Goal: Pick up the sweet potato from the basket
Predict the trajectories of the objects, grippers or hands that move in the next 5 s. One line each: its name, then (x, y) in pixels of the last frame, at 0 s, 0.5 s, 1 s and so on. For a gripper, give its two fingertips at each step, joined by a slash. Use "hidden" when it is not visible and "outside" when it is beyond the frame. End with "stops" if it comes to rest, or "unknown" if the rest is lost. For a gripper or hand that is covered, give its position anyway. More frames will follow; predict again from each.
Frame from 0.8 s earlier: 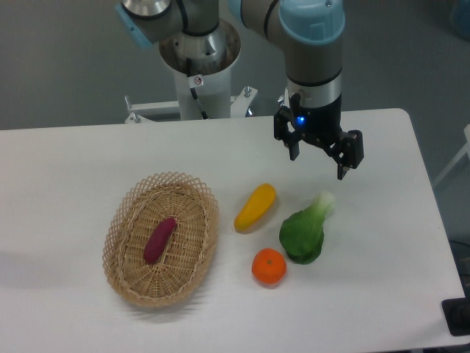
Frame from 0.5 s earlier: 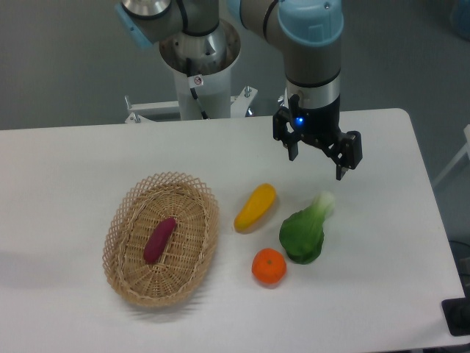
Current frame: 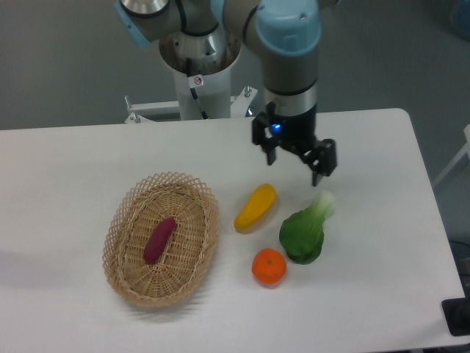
purple sweet potato: (159, 240) (159, 240) (159, 240) (159, 240) (159, 240) (159, 240) (162, 243) (165, 245) (185, 252) (270, 237) (330, 201)
gripper: (317, 181)/(276, 162) (241, 213)/(198, 200) (196, 231)/(157, 218) (178, 246)/(143, 230) (177, 247)/(142, 231) (176, 246)/(142, 230) (167, 245)/(152, 238) (166, 244)/(157, 240) (186, 252)/(176, 248) (279, 237)/(267, 233) (339, 201)/(328, 196)

